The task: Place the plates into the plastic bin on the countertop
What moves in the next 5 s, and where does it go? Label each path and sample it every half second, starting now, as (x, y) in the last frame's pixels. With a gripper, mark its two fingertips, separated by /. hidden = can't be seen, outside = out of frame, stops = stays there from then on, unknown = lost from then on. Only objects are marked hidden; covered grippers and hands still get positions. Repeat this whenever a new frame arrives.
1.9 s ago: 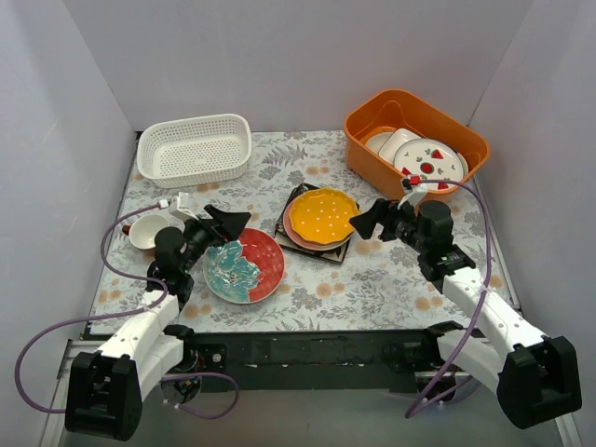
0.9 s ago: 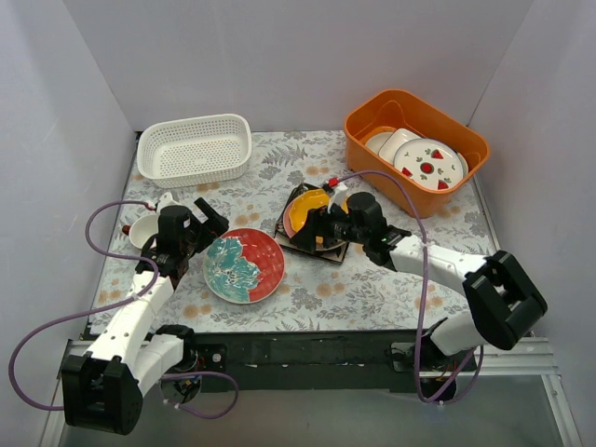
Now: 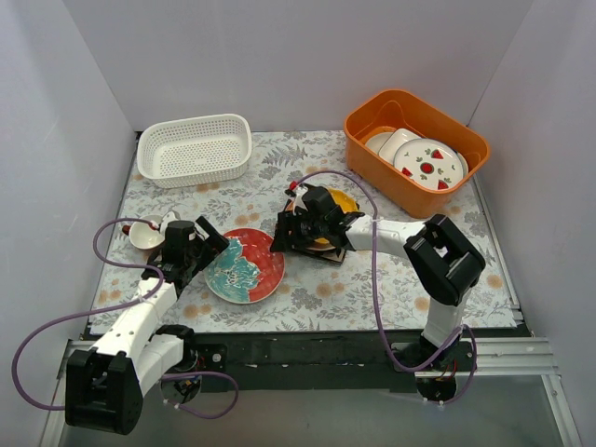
red and teal floral plate: (244, 265) (244, 266) (241, 269) (240, 273) (241, 285) (240, 281) (252, 270) (280, 252) (290, 245) (296, 242) (298, 244)
robot's left gripper: (202, 260)/(226, 239) (205, 260)/(228, 240) (205, 265)/(227, 244) (204, 261)/(226, 241) (207, 257)/(229, 237) (198, 249)/(221, 228) (196, 242)/(221, 223) (226, 236)/(247, 228) (251, 239)/(267, 239) (272, 248)/(274, 248) (273, 245)/(275, 245)
robot's right gripper: (270, 250)/(283, 247) (267, 255)/(276, 253) (264, 250)/(269, 249) (260, 256)/(263, 255) (264, 265)/(264, 265) (264, 263)/(264, 263) (277, 252)/(277, 252) (309, 239)/(309, 239) (323, 232)/(323, 232) stops

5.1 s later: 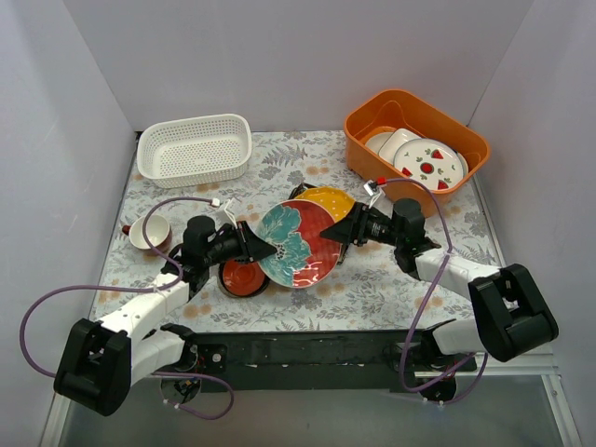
red and teal floral plate: (298, 244) (299, 239) (301, 223) (305, 200) (292, 167) (278, 157) (254, 145) (230, 133) (211, 123) (200, 132) (203, 153)
robot's left gripper: (274, 248)/(276, 247) (273, 248)/(275, 248) (276, 235)/(278, 234) (283, 206)/(285, 205) (274, 173)/(276, 172) (258, 169)/(260, 167) (235, 159)/(236, 157) (214, 147)/(216, 144) (197, 137)/(198, 134) (186, 146)/(188, 144) (190, 166)/(192, 163)
robot's right gripper: (320, 232)/(327, 233) (324, 223)/(340, 222) (328, 224)/(346, 223) (329, 223)/(347, 222) (331, 221)/(349, 219) (331, 222)/(349, 220) (330, 223)/(349, 220) (330, 224)/(348, 222) (328, 225)/(347, 223) (327, 225)/(345, 223) (325, 225)/(341, 223)

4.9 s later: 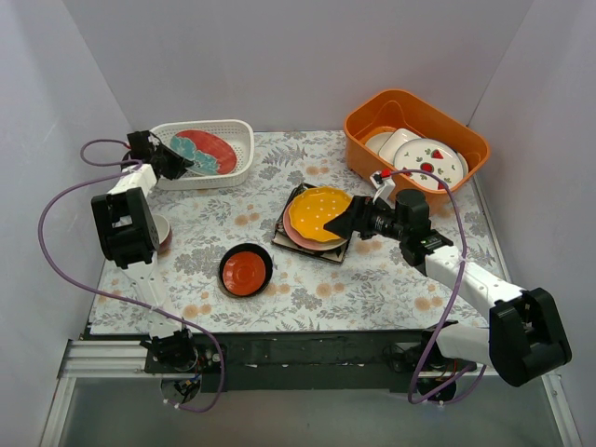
robot's left gripper: (190, 165)/(192, 163) (188, 168)/(192, 163) (178, 167)/(191, 150) (167, 148)/(183, 128) (168, 131)/(185, 111) (188, 122)/(205, 105) (257, 130)/(277, 120) (279, 144)/(301, 137) (278, 146)/(301, 139) (278, 150)/(302, 144) (278, 163)/(303, 157)
robot's right gripper: (325, 225)/(342, 223) (324, 225)/(341, 223) (325, 224)/(341, 222) (325, 224)/(341, 222) (324, 225)/(341, 222) (325, 226)/(341, 224) (329, 227)/(349, 225) (343, 224)/(365, 225) (351, 226)/(369, 229) (349, 222)/(361, 223) (356, 219)/(356, 219)

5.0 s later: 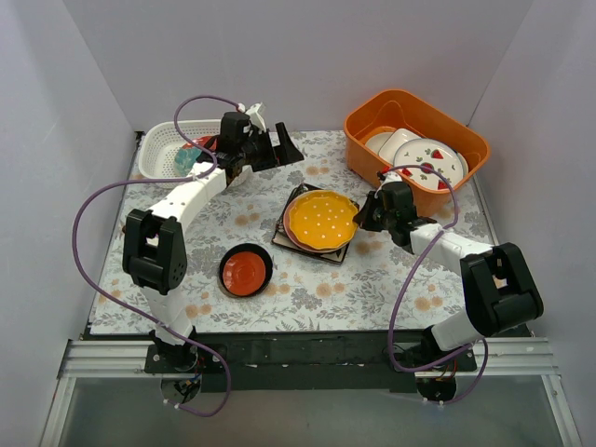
yellow polka-dot plate: (324, 220) (329, 226) (334, 232) (340, 233) (338, 232) (337, 232) (338, 233) (339, 235) (339, 236) (332, 228) (331, 223)
robot's left gripper: (279, 163)/(303, 157) (283, 167)/(307, 162) (286, 169)/(310, 165) (294, 171)/(317, 169) (310, 189)/(330, 191) (317, 206)/(334, 211) (324, 214)/(330, 216) (325, 213)/(326, 214) (322, 212)/(324, 212) (313, 205)/(315, 205) (310, 202)/(311, 202)
robot's right gripper: (356, 219)/(356, 219) (362, 224)/(362, 224) (368, 225)/(368, 225) (374, 218)/(374, 218) (371, 220)/(371, 220) (371, 220)/(371, 220) (371, 224)/(371, 224) (373, 226)/(373, 226) (363, 226)/(373, 228) (353, 220)/(367, 222) (351, 228)/(360, 230)

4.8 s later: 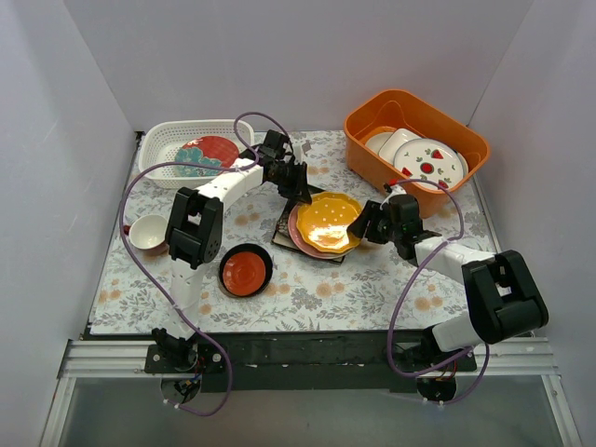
yellow polka-dot plate: (331, 223) (332, 224) (332, 226) (330, 230) (330, 231) (330, 231) (330, 231) (333, 234) (336, 235) (336, 228) (331, 216)
robot's left gripper: (310, 202)/(312, 202) (309, 201)/(311, 201) (312, 202)/(316, 202) (321, 204)/(328, 204) (319, 208)/(331, 209) (309, 193)/(324, 196) (310, 201)/(323, 204) (321, 210)/(324, 210) (322, 212)/(324, 212) (318, 208)/(319, 209) (307, 197)/(308, 197)
robot's right gripper: (348, 228)/(361, 231) (360, 227)/(362, 228) (363, 229)/(364, 230) (361, 233)/(362, 233) (363, 229)/(363, 229) (363, 230)/(363, 230) (364, 228)/(364, 228) (365, 230)/(365, 230) (366, 229)/(370, 231) (357, 221)/(376, 225) (357, 220)/(376, 224)

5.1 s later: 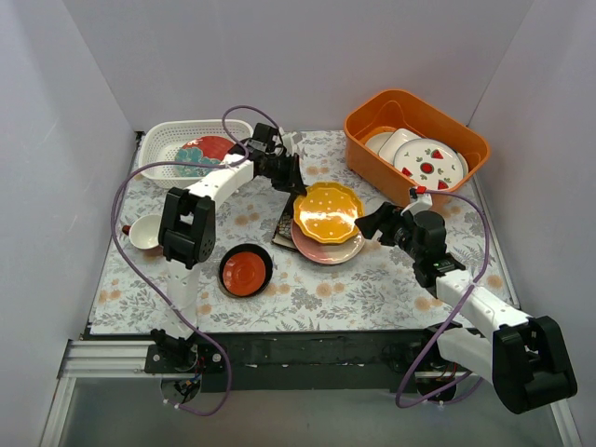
yellow polka-dot plate: (329, 212) (317, 198) (302, 186) (281, 171) (265, 157) (235, 146) (215, 142) (204, 136) (203, 143) (206, 155) (207, 154)
robot's left gripper: (304, 193)/(306, 193) (291, 180)/(292, 180) (279, 175)/(281, 175) (255, 164)/(256, 163) (239, 156)/(240, 155) (204, 150)/(205, 149) (183, 151)/(184, 149) (170, 142)/(171, 140) (174, 153)/(174, 152) (178, 163)/(179, 162) (178, 160)/(180, 156)
robot's right gripper: (356, 220)/(376, 224) (356, 220)/(377, 224) (355, 220)/(376, 224) (352, 224)/(373, 227) (348, 227)/(368, 231) stops

